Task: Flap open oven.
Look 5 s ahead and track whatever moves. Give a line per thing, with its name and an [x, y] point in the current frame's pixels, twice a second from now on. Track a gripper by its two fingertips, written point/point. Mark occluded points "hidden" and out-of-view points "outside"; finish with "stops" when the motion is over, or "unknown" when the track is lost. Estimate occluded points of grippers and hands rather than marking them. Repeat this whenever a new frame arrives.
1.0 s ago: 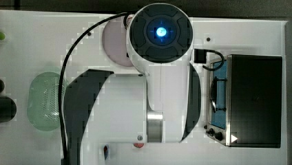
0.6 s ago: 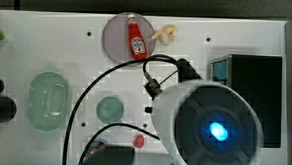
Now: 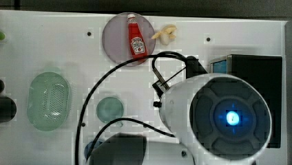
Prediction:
blue oven door with black handle: [219, 95] [219, 95] [219, 95] [219, 95] [219, 95] [218, 95] [216, 94] [206, 94] [196, 93] stops
gripper: [173, 110]/[166, 100] [186, 118]/[180, 110] [215, 113]/[208, 108] [223, 109]/[215, 107] [231, 103]/[223, 102] [225, 101]/[217, 100] [220, 99]/[213, 98] [201, 94]/[194, 94] [181, 94]/[175, 95] [176, 95]/[171, 95] [165, 83]/[160, 81]

